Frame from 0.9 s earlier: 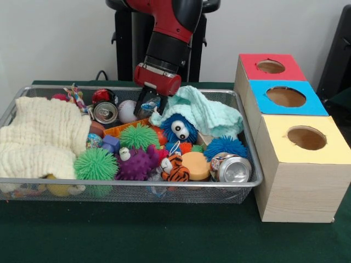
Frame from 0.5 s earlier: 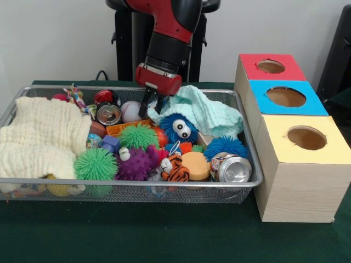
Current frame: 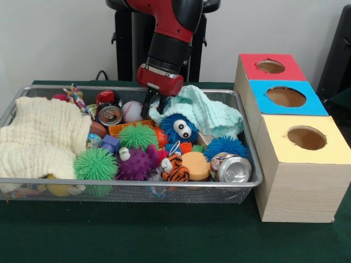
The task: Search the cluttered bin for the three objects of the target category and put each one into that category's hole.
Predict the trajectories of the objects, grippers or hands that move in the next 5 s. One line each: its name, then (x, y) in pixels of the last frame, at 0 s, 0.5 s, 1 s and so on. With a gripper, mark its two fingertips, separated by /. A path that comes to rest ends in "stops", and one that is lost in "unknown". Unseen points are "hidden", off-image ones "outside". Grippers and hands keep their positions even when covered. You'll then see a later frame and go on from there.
crushed clear plastic bottle: (156, 108) (158, 107) (161, 103) (164, 95) (167, 87) (168, 83) (168, 80) (167, 99) (166, 102) stops
orange plastic block: (132, 129) (133, 128) (137, 123) (136, 128) stops
gripper: (151, 119)/(144, 116) (152, 119)/(145, 116) (158, 116)/(150, 113) (159, 102)/(149, 98) (159, 93)/(148, 88) (159, 88)/(146, 82) (160, 82)/(147, 76) (170, 66)/(157, 61) (172, 62)/(159, 57) (170, 61)/(157, 56) (169, 60)/(156, 55)

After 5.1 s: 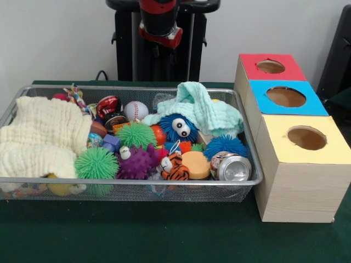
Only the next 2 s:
gripper: (169, 60)/(156, 56) (164, 69)/(151, 65) (160, 77)/(147, 73) stops

